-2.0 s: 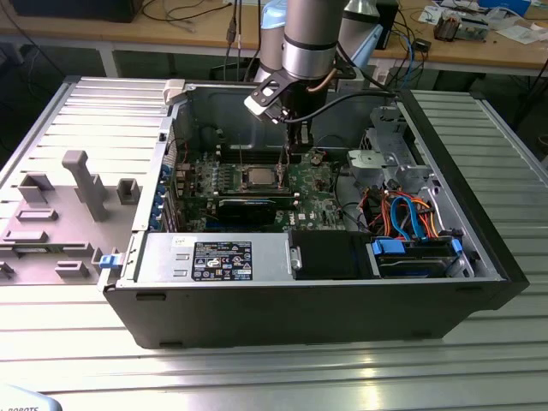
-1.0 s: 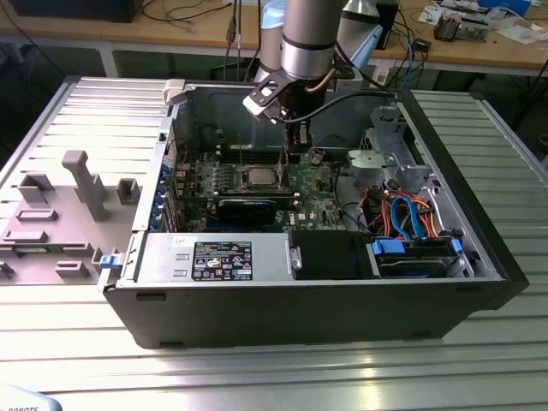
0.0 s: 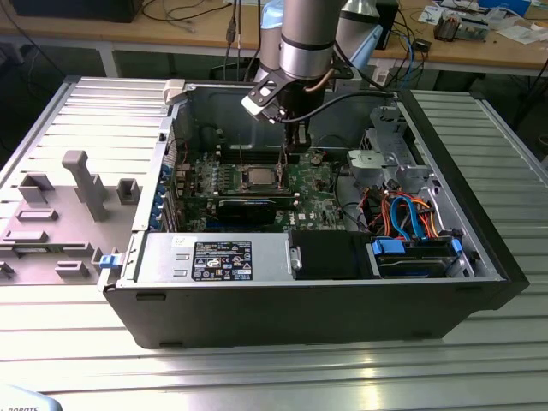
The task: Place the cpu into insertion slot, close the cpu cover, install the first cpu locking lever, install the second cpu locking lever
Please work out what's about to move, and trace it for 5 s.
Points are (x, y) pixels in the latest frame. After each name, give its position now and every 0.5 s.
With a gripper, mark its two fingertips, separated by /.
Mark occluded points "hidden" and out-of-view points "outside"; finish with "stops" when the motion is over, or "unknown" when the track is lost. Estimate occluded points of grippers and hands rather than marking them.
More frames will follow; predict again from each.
metal cpu cover: (282, 164) (275, 167) (268, 171) (263, 174) stops
gripper: (291, 162)/(291, 162) (291, 162)/(291, 162) (290, 162)/(290, 162) (288, 162)/(288, 162) (287, 162)/(287, 162) (286, 162)/(286, 162) (284, 162)/(284, 162) (278, 164)/(278, 163) (270, 167)/(270, 167) (257, 170)/(257, 170) (249, 176)/(249, 176)

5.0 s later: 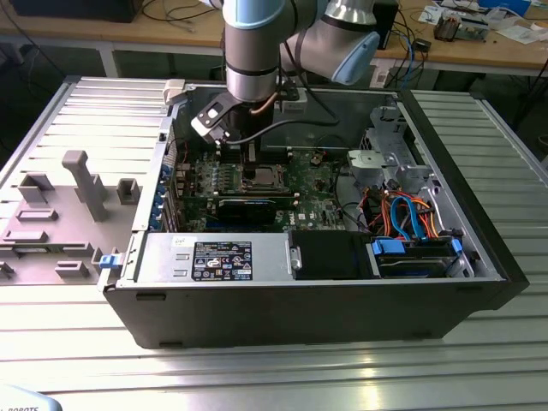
gripper: (249, 176)/(249, 176) (248, 177)/(248, 177) (249, 175)/(249, 175) (259, 175)/(259, 175) (260, 175)/(260, 175) (261, 175)/(261, 175) (261, 175)/(261, 175) (261, 175)/(261, 175) (261, 172)/(261, 172) (261, 169)/(261, 169) (261, 165)/(261, 164)

